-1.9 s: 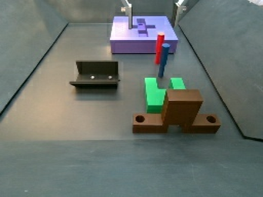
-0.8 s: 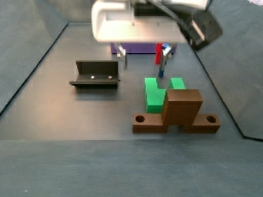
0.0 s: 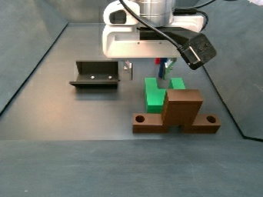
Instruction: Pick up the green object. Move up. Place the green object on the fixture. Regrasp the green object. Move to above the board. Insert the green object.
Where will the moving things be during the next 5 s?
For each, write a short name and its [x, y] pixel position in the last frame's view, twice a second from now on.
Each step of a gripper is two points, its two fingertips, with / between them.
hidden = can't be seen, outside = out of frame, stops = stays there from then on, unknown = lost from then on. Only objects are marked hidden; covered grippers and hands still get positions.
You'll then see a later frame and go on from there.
green U-shaped block: [166, 95] [166, 95] [166, 95] [166, 95] [166, 95] [166, 95] [167, 96] [167, 97] [167, 98] [171, 84] [159, 74]
gripper: [131, 77]/[162, 78] [132, 83]/[162, 83] [132, 85]/[162, 85] [133, 86]/[162, 86] [133, 86]/[163, 86] [139, 86]/[157, 86] [142, 87]/[155, 87] [142, 88]/[156, 88] [142, 89]/[156, 89] [143, 74]/[158, 74] [139, 70]/[154, 70]

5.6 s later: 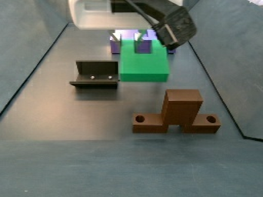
green U-shaped block: [144, 61] [130, 53] [117, 45] [105, 41] [99, 47] [95, 55] [94, 60] [92, 65] stops
gripper: [119, 50]/[134, 50] [105, 39]/[120, 39] [93, 35]/[108, 36] [83, 25]/[97, 26] [80, 34]/[94, 35] [74, 38]/[88, 39] [71, 48]/[85, 49] [64, 50]/[93, 52] [49, 36]/[82, 39] [42, 28]/[75, 31] [37, 28]/[70, 31]

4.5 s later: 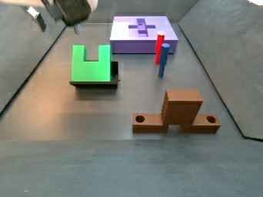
gripper: [42, 28]/[75, 31] [37, 28]/[70, 31] [35, 31]/[70, 32] [38, 31]/[74, 31] [44, 36]/[78, 37] [55, 49]/[86, 49] [64, 52]/[91, 51] [67, 58]/[95, 55] [62, 61]/[91, 59] [65, 61]/[92, 58] [71, 60]/[84, 59]

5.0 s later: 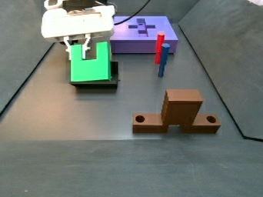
green U-shaped block: [90, 63] [89, 62] [89, 62] [91, 63] [81, 18] hidden hidden hidden hidden hidden [140, 2]
gripper: [71, 60]/[84, 59] [70, 59]/[82, 58] [70, 59]/[82, 58] [72, 60]/[84, 59] [53, 1]/outside outside outside outside outside outside outside

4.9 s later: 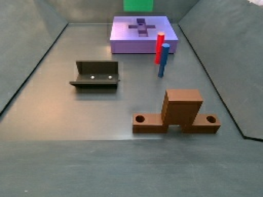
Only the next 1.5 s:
green U-shaped block: [138, 0] [145, 8] [144, 11] [143, 15]
gripper: outside [128, 2]/[138, 2] [126, 8]/[136, 8] [127, 10]/[137, 10]

